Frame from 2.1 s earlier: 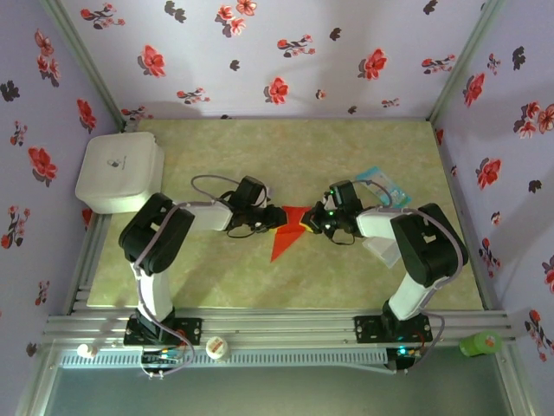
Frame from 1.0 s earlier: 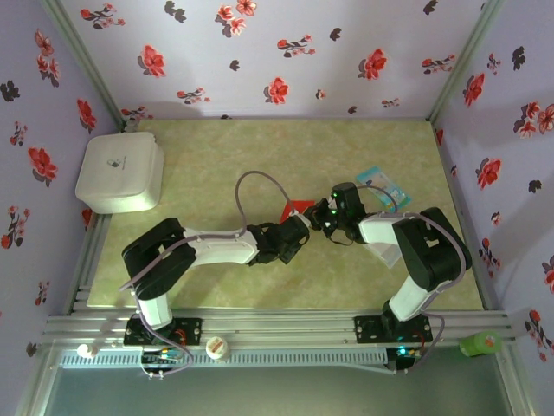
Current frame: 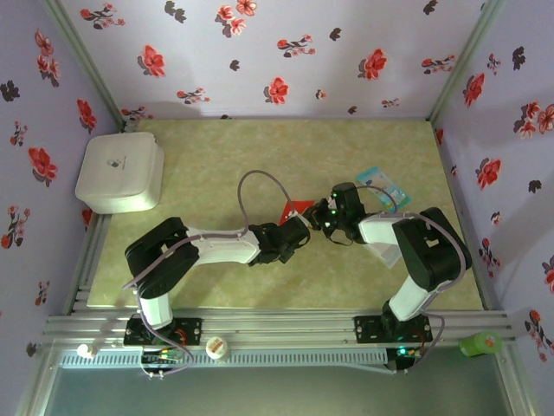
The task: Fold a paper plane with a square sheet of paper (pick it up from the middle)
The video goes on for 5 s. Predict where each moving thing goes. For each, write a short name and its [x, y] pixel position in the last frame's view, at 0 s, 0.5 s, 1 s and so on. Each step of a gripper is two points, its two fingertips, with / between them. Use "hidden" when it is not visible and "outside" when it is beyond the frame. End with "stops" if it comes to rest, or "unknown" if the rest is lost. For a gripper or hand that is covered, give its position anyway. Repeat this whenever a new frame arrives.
robot's right gripper: [302, 217]/[302, 217] [306, 211]/[311, 218] [323, 211]/[332, 219] [320, 215]/[327, 222] [315, 214]/[321, 221] [302, 219]/[304, 222] [296, 218]/[296, 218] stops

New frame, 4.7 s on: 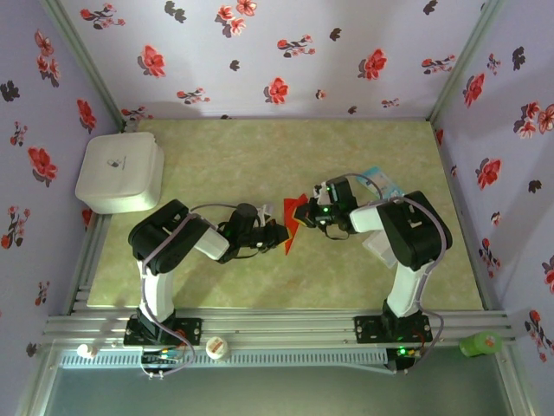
robot's left gripper: [291, 235]/[291, 235] [291, 235]/[291, 235] [289, 236]/[290, 235] [289, 239]/[289, 239] [285, 243]/[288, 242] [283, 246]/[287, 244] [282, 247]/[285, 246] [281, 247]/[284, 247] [281, 251]/[282, 251] [280, 254]/[284, 253] [283, 239]/[284, 239]

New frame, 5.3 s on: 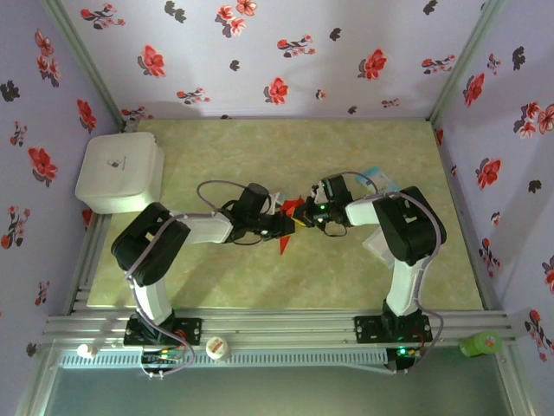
red folded paper: [288, 219] [288, 220] [287, 221] [286, 225] [285, 227] [285, 227] [284, 227] [283, 229] stops
robot's left gripper: [297, 230]/[297, 230] [293, 240]/[293, 240] [293, 243]/[293, 242] [290, 249]/[291, 249] [288, 250]/[292, 249] [292, 222]/[293, 221] [288, 233]/[289, 233] [286, 236]/[287, 236] stops
robot's right gripper: [292, 218]/[293, 219] [292, 218]/[293, 219] [292, 218]/[293, 219] [292, 219]/[293, 219] [292, 219]/[292, 219] [292, 219]/[292, 219] [292, 219]/[292, 219] [293, 216]/[293, 216] [288, 224]/[288, 224] [300, 212]/[300, 213] [304, 200]/[305, 200]

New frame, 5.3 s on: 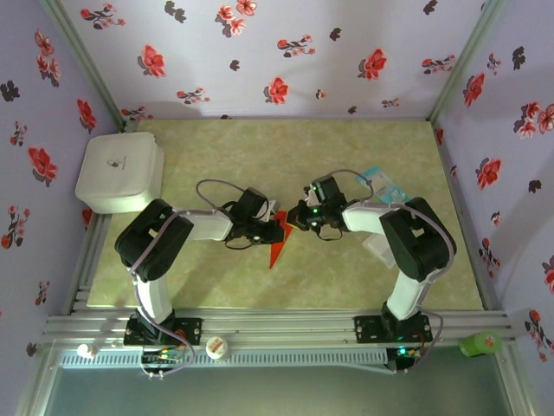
robot's left gripper: [284, 239]/[284, 239] [281, 243]/[282, 243] [286, 247]/[288, 246] [286, 258]/[288, 257] [284, 263]/[286, 262] [282, 266]/[284, 265] [276, 275]/[278, 275] [284, 237]/[286, 237] [282, 251]/[283, 251] stops

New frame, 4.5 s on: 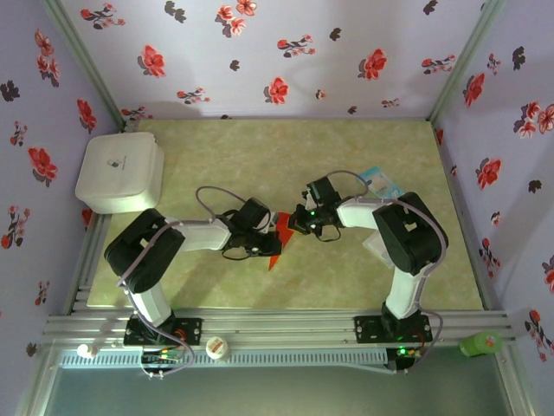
robot's left gripper: [280, 252]/[281, 252] [280, 253]/[280, 253] [280, 252]/[281, 252] [282, 236]/[288, 234] [269, 233]/[275, 231] [270, 240]/[276, 239] [271, 243]/[278, 241] [274, 242]/[279, 241] [278, 239]/[282, 238] [279, 237]/[280, 237] [270, 234]/[271, 234]
robot's right gripper: [290, 227]/[290, 227] [293, 225]/[293, 225] [305, 214]/[306, 215] [312, 214]/[315, 216] [308, 217]/[312, 220] [308, 218]/[311, 220] [307, 218]/[311, 221] [306, 218]/[310, 221] [305, 219]/[309, 222] [303, 217]/[310, 221] [284, 215]/[292, 221]

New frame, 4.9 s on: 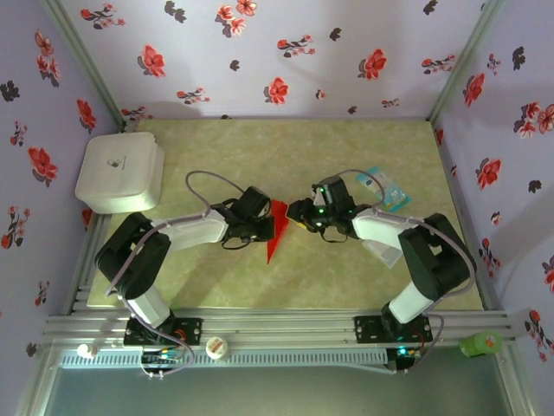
robot's left gripper: [271, 233]/[272, 233] [271, 234]/[272, 234] [274, 235]/[277, 235] [275, 238]/[279, 237] [276, 239]/[279, 239] [276, 238]/[282, 238] [277, 239]/[282, 239] [280, 240]/[284, 240] [277, 239]/[278, 239] [263, 231]/[264, 231] [261, 235]/[262, 235]
robot's right gripper: [288, 214]/[295, 220] [287, 223]/[292, 227] [289, 228]/[291, 229] [289, 228]/[291, 229] [289, 228]/[291, 229] [289, 228]/[291, 229] [289, 228]/[291, 229] [289, 228]/[291, 229] [289, 224]/[295, 228] [308, 218]/[315, 224] [307, 218]/[315, 224]

